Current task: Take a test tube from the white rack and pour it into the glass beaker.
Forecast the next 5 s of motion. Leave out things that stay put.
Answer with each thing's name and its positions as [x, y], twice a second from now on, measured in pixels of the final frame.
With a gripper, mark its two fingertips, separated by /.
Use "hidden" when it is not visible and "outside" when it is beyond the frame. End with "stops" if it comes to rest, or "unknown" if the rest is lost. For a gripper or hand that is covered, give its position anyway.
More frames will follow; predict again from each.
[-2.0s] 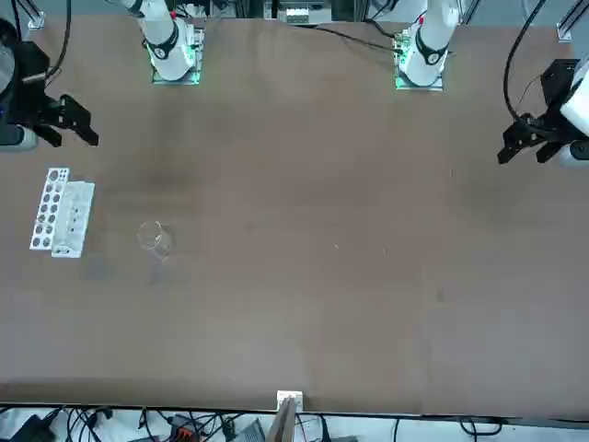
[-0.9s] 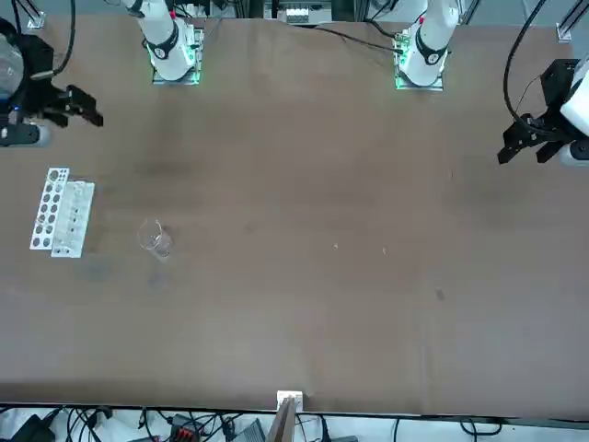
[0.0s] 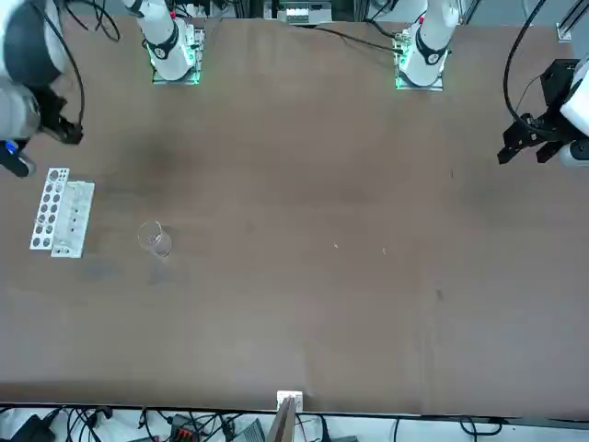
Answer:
left gripper: [77, 132]/[74, 143] [81, 153]/[80, 176] [77, 158]/[75, 189] [67, 160]/[65, 194] [58, 160]/[56, 193] [54, 161]/[49, 194] [53, 163]/[46, 194] [51, 166]/[45, 194] [48, 170]/[43, 192] [46, 173]/[42, 189] [43, 174]/[40, 187]

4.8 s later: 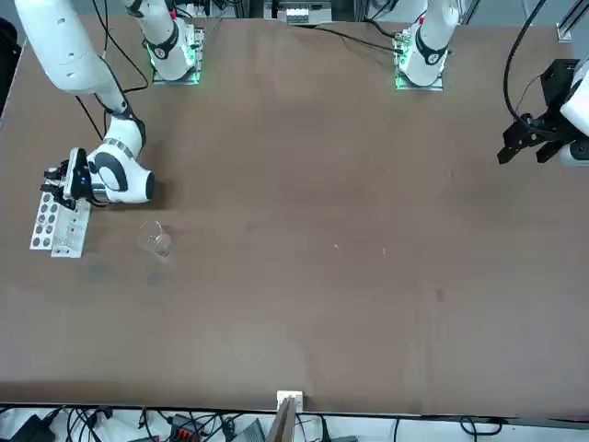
clear glass test tube: [58, 184] [56, 184] [49, 182] [32, 176] [20, 172] hidden hidden hidden [173, 215] [174, 217] [176, 221]
left gripper: [44, 174]/[41, 188] [42, 174]/[39, 187] [35, 172]/[32, 185] [17, 165]/[13, 179] [19, 161]/[15, 175] [48, 163]/[45, 177] [99, 179]/[98, 192] [133, 194]/[134, 208] [152, 205]/[155, 219] [163, 214]/[166, 227] [164, 218]/[167, 231]

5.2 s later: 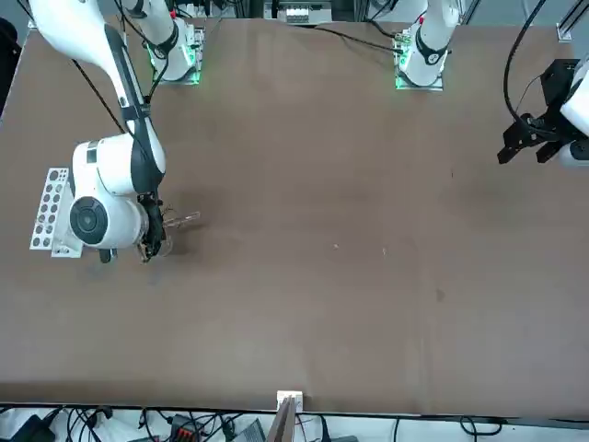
clear glass test tube: [176, 222] [177, 224] [175, 225] [173, 225] [170, 225] [168, 225] [166, 223] [165, 221] [157, 214] [139, 196] hidden
left gripper: [164, 219]/[167, 232] [165, 222]/[168, 235] [165, 223]/[168, 236] [163, 223]/[166, 237] [161, 223]/[164, 237] [158, 223]/[161, 237] [157, 221]/[160, 235] [156, 219]/[159, 234] [148, 213]/[150, 227] [110, 193]/[112, 207] [53, 183]/[53, 198]

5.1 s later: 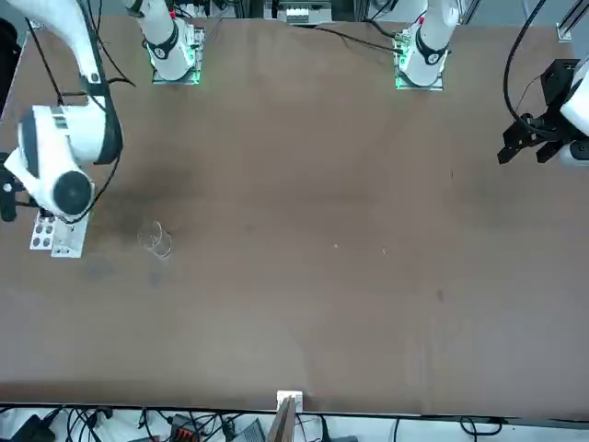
clear glass test tube: hidden hidden hidden [17, 170] [23, 171] [29, 173] [35, 175] [43, 179] [50, 182] [54, 185] [58, 188]
left gripper: [39, 180]/[38, 195] [10, 164]/[8, 178] [1, 157]/[0, 169] [4, 157]/[0, 169] [11, 157]/[5, 170] [16, 160]/[11, 172] [22, 162]/[18, 174] [31, 166]/[26, 178] [39, 170]/[33, 182] [42, 174]/[38, 186] [45, 173]/[40, 191]

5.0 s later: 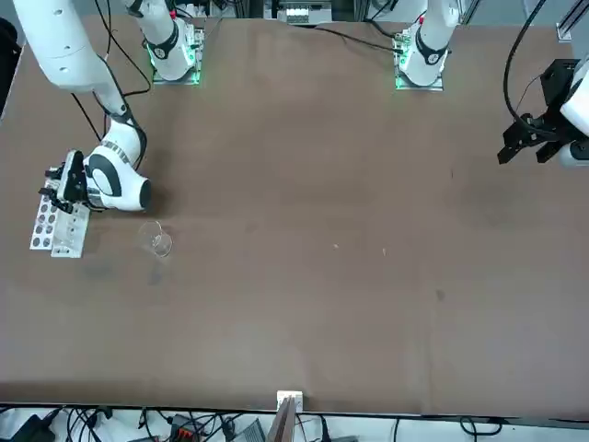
left gripper: [45, 173]/[40, 191] [48, 171]/[40, 197] [47, 168]/[37, 200] [41, 164]/[30, 200] [50, 186]/[40, 220] [53, 203]/[47, 235] [47, 206]/[41, 238] [46, 207]/[41, 237] [43, 209]/[38, 233] [40, 211]/[36, 231] [38, 215]/[35, 228]

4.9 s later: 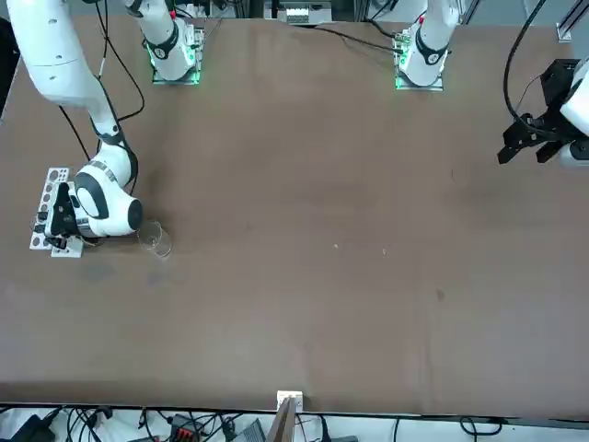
clear glass test tube: [49, 225] [47, 223] [43, 219] [37, 216] [26, 211] [14, 202] hidden hidden hidden hidden [170, 218]
left gripper: [38, 215]/[35, 228] [36, 214]/[33, 227] [31, 210]/[27, 223] [24, 206]/[21, 220] [11, 201]/[8, 216] [2, 192]/[1, 207] [25, 189]/[23, 204] [75, 193]/[73, 208] [106, 197]/[106, 211] [135, 206]/[137, 220] [158, 215]/[161, 227]

